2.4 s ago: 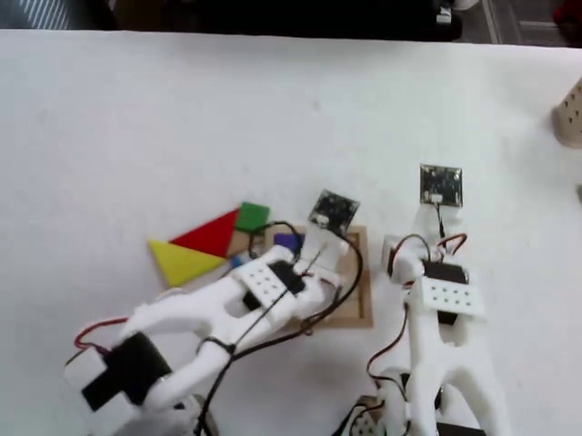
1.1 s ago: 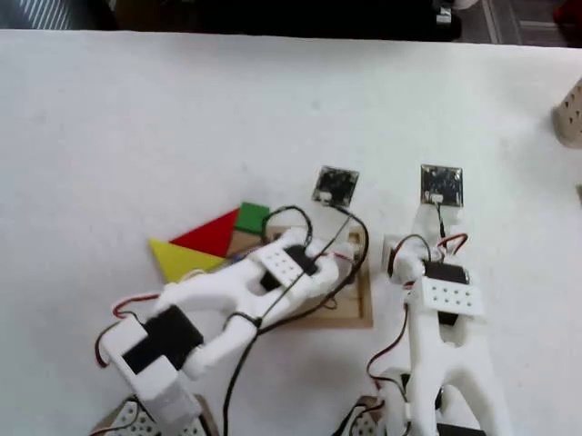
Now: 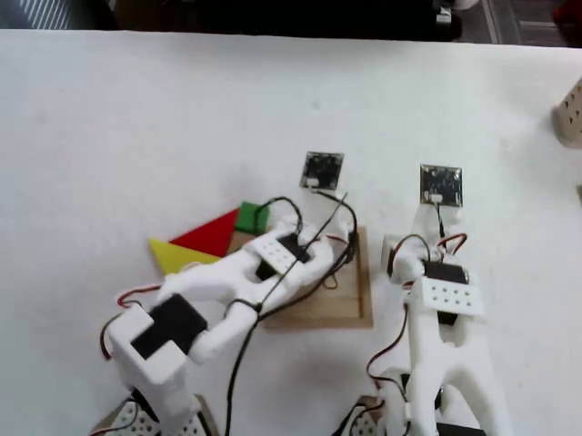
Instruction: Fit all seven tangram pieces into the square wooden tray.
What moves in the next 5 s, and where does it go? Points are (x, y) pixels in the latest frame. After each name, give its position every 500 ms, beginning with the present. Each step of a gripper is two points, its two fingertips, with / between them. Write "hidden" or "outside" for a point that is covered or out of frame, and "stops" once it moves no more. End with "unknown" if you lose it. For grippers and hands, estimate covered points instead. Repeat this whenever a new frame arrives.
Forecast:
orange parallelogram: hidden hidden hidden (308, 297) (316, 292) (317, 292) (316, 293) (310, 300) (309, 304) (314, 300) (319, 296)
left gripper: (310, 263)/(325, 264) (318, 280)/(332, 285) (307, 297)/(320, 303) (294, 300)/(304, 305) (298, 299)/(305, 302) (304, 292)/(310, 295) (309, 286)/(316, 288) (302, 291)/(308, 294) (288, 301)/(294, 303) (293, 306)/(299, 308) (295, 305)/(301, 307)

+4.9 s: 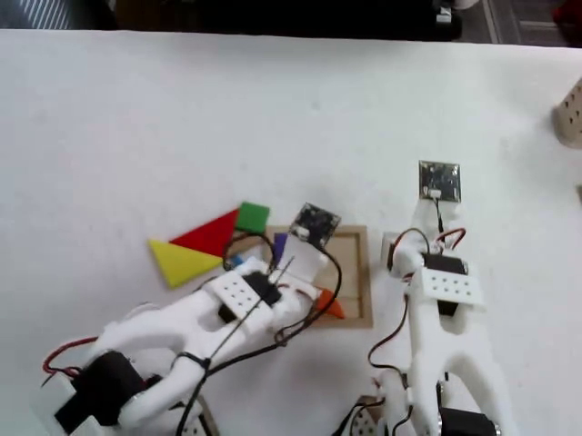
left gripper: (297, 310)/(304, 312) (299, 293)/(305, 296) (319, 294)/(326, 297) (330, 300)/(336, 304) (313, 308)/(319, 311) (288, 312)/(295, 315) (293, 310)/(299, 313) (300, 300)/(307, 302) (312, 291)/(318, 294) (321, 296)/(327, 299) (321, 299)/(327, 303)

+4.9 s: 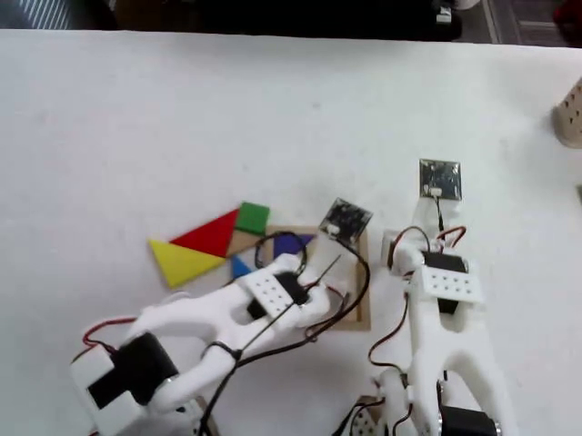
orange parallelogram: hidden hidden (309, 305) (313, 302) (315, 300) (316, 298) (322, 293) (327, 285) (330, 277) stops
left gripper: (322, 298)/(328, 302) (304, 306)/(310, 309) (286, 313)/(293, 316) (293, 311)/(299, 314) (293, 298)/(300, 301) (296, 292)/(303, 295) (305, 301)/(311, 304) (308, 299)/(314, 302) (304, 282)/(310, 285) (313, 271)/(319, 274) (322, 270)/(329, 273)

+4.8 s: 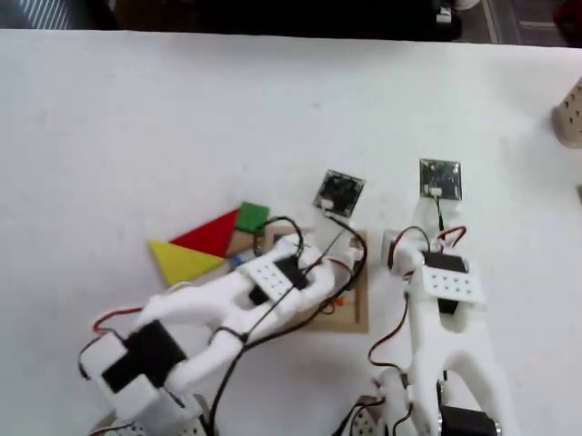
orange parallelogram: (329, 277) (324, 285) (318, 293) (318, 293) (318, 293) (318, 287) (316, 279) (316, 281) hidden hidden hidden
left gripper: (325, 269)/(331, 272) (319, 272)/(325, 275) (313, 276)/(319, 279) (306, 293)/(312, 296) (299, 309)/(306, 312) (295, 310)/(302, 312) (294, 299)/(300, 302) (314, 277)/(320, 280) (320, 272)/(326, 274) (316, 278)/(323, 280) (315, 290)/(321, 293)

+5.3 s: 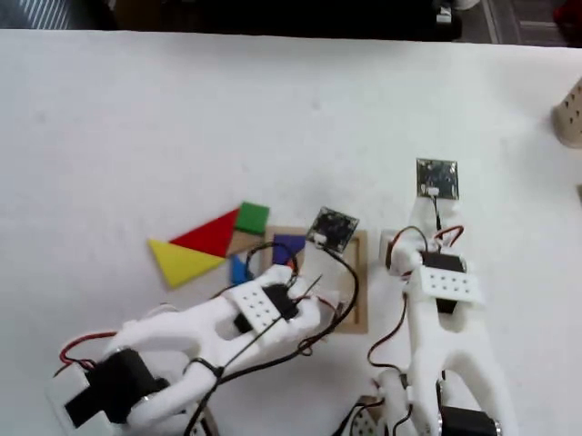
orange parallelogram: (294, 284) hidden hidden (281, 291) (280, 291) hidden hidden hidden hidden (274, 284) (274, 284)
left gripper: (315, 299)/(321, 302) (307, 307)/(313, 310) (298, 319)/(305, 322) (300, 292)/(306, 294) (287, 288)/(293, 290) (288, 295)/(294, 297) (293, 302)/(299, 304) (245, 287)/(251, 289) (178, 268)/(184, 267) (122, 247)/(128, 244) (106, 224)/(113, 221)
right gripper: (403, 259)/(414, 260) (403, 259)/(414, 260) (403, 259)/(414, 260) (403, 259)/(414, 260) (403, 259)/(414, 260) (403, 259)/(414, 260) (403, 259)/(414, 260) (402, 259)/(413, 260) (400, 259)/(411, 259) (398, 259)/(409, 259) (391, 260)/(402, 258)

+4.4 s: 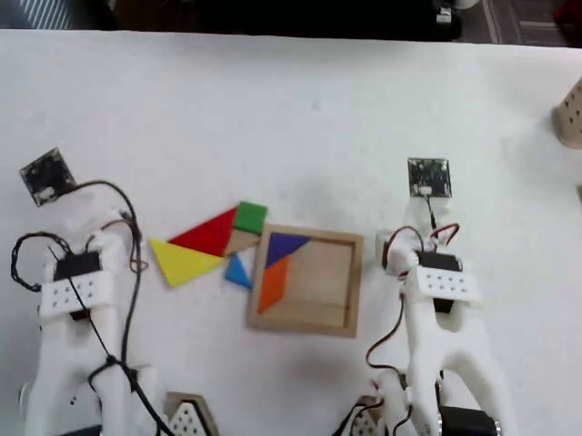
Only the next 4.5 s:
left gripper: (125, 252)/(131, 249) (109, 229)/(116, 225) (106, 224)/(113, 220) (106, 223)/(113, 220) (105, 223)/(111, 219) (101, 224)/(109, 219) stops
right gripper: (399, 259)/(410, 259) (392, 260)/(403, 258) (388, 261)/(399, 259) (380, 261)/(391, 259) (327, 263)/(337, 257) (268, 277)/(278, 268) (242, 285)/(253, 274) (233, 284)/(247, 270) (230, 282)/(246, 268) (226, 280)/(242, 267)

